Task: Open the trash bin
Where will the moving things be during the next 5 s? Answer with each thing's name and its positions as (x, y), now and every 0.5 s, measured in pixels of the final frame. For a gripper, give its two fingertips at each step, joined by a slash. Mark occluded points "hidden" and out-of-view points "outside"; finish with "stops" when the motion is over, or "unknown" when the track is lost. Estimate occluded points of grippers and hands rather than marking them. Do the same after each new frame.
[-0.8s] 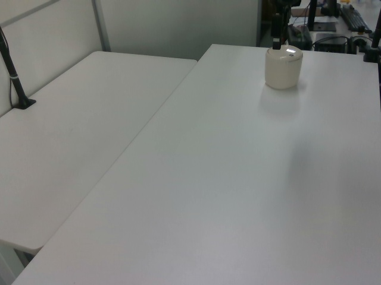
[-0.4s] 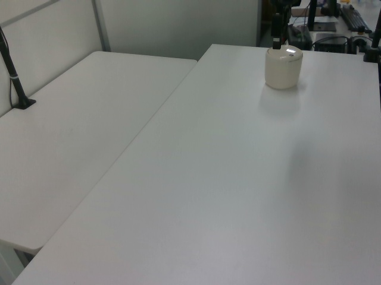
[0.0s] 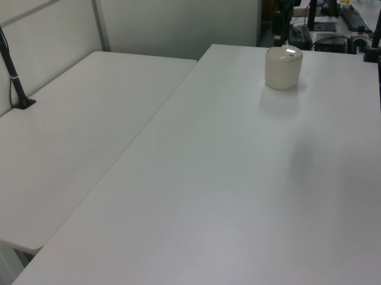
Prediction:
small white trash bin: (283, 67) (283, 67) (283, 67) (283, 67) (283, 67) (283, 67) (284, 67) (284, 67) (281, 69) (269, 74) (261, 77)
gripper: (286, 34)/(279, 46) (303, 25)/(290, 35) (307, 30)/(289, 37) (302, 30)/(282, 34) (297, 41)/(277, 44) (288, 45)/(269, 49) (287, 47)/(269, 52) (287, 48)/(269, 54) (286, 49)/(267, 54) (268, 56)/(252, 62) (259, 58)/(245, 67)

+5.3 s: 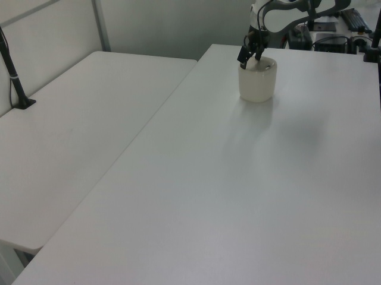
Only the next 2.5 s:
gripper: (256, 60)/(243, 69) (265, 55)/(252, 63) (265, 62)/(263, 63) (265, 65)/(263, 67) (265, 65)/(263, 67) (271, 48)/(267, 52)

